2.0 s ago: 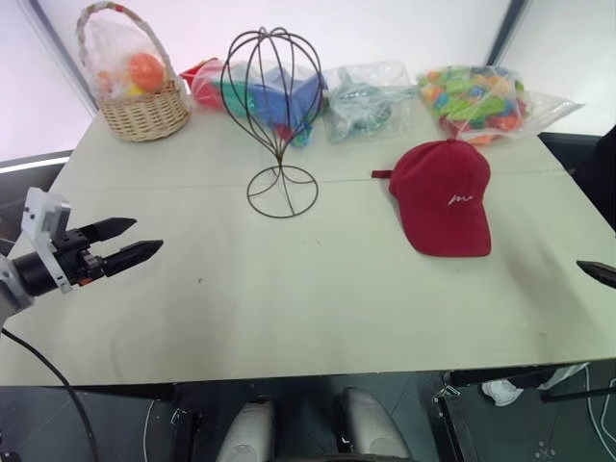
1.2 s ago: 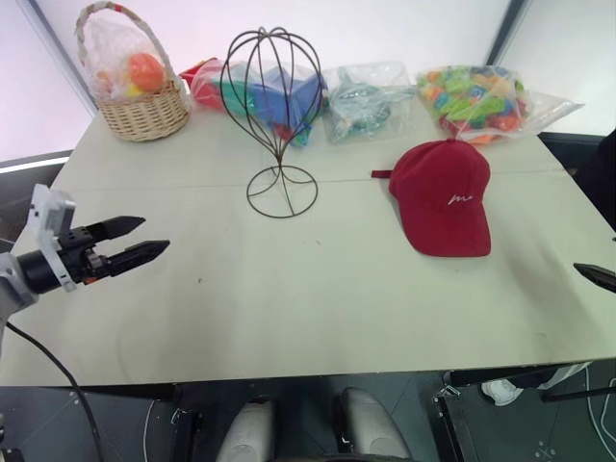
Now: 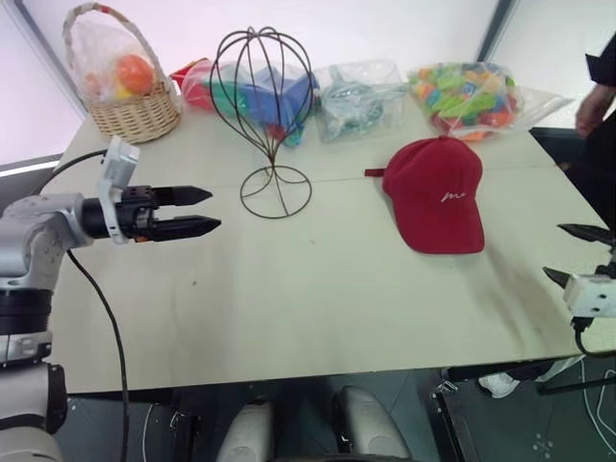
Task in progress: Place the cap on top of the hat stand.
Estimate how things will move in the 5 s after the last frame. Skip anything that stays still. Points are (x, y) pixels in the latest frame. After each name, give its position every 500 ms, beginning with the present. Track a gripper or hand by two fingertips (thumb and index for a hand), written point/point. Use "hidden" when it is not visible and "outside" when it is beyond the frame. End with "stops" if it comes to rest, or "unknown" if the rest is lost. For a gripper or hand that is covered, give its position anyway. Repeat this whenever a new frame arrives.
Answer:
red baseball cap: (435, 193) (435, 193) (423, 192) (409, 186) (395, 180) (384, 175) (378, 176) (372, 176) (367, 176) (364, 174) (369, 122)
left gripper: (213, 194)/(221, 222) (216, 210)/(225, 238) (207, 208)/(219, 236) (201, 206)/(216, 233) (195, 204)/(212, 230) (192, 202)/(209, 227) (196, 201)/(212, 228) (200, 200)/(216, 228) (201, 200)/(218, 228) (200, 201)/(217, 229) (196, 194)/(214, 222)
right gripper: (557, 225)/(542, 268) (482, 228)/(476, 260) (460, 227)/(457, 252) (451, 222)/(449, 242) (442, 217)/(440, 232) (432, 212)/(430, 229) (419, 207)/(417, 226) (405, 202)/(405, 223) (393, 198)/(392, 216) (387, 199)/(389, 208) (400, 142)/(402, 149)
human hand: (578, 128)/(583, 137) (572, 160)/(583, 164) (589, 175)/(598, 183) outside outside outside outside outside outside outside outside

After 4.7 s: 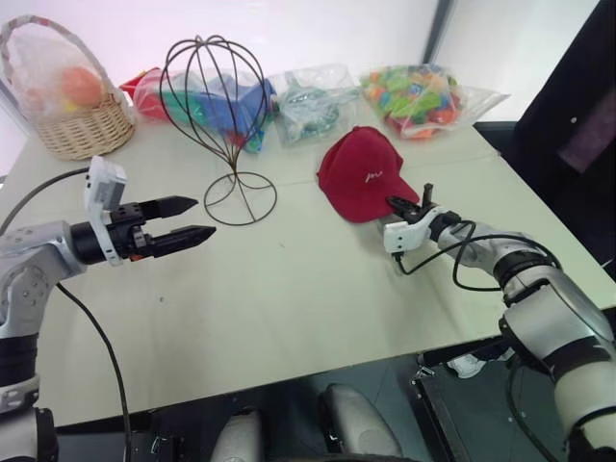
red baseball cap: (364, 174) (372, 86) (351, 24) (284, 0) (255, 17) (238, 38) (227, 50) hidden (209, 28) (241, 76) (252, 92)
left gripper: (198, 201)/(217, 229) (194, 190)/(213, 218) (183, 174)/(203, 202) (161, 151)/(183, 180) (129, 139)/(156, 169) (100, 129)/(131, 157) (89, 127)/(123, 152) (101, 133)/(134, 158) (103, 138)/(135, 162) (106, 141)/(139, 163) (109, 139)/(141, 161)
right gripper: (386, 198)/(388, 205) (409, 104)/(411, 111) (423, 48)/(425, 55) outside outside outside (292, 80)/(294, 90) outside (265, 52)/(268, 61) (295, 115)/(298, 123) (303, 140)/(306, 150)

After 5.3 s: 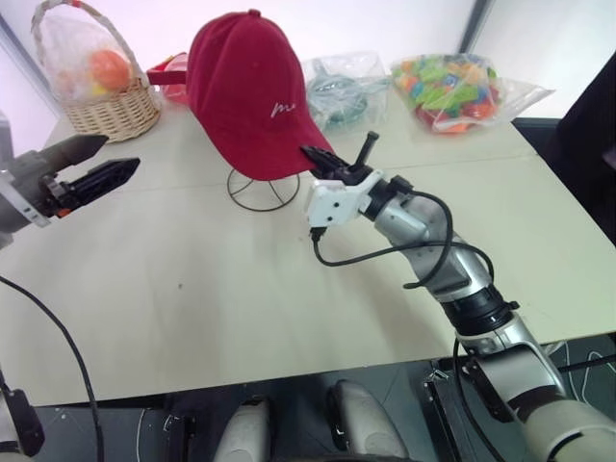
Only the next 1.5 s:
left gripper: (109, 138)/(140, 160) (112, 142)/(145, 165) (114, 145)/(146, 168) (117, 161)/(148, 182)
right gripper: (299, 147)/(304, 159) (308, 141)/(301, 188) (342, 126)/(329, 175) (414, 65)/(376, 126)

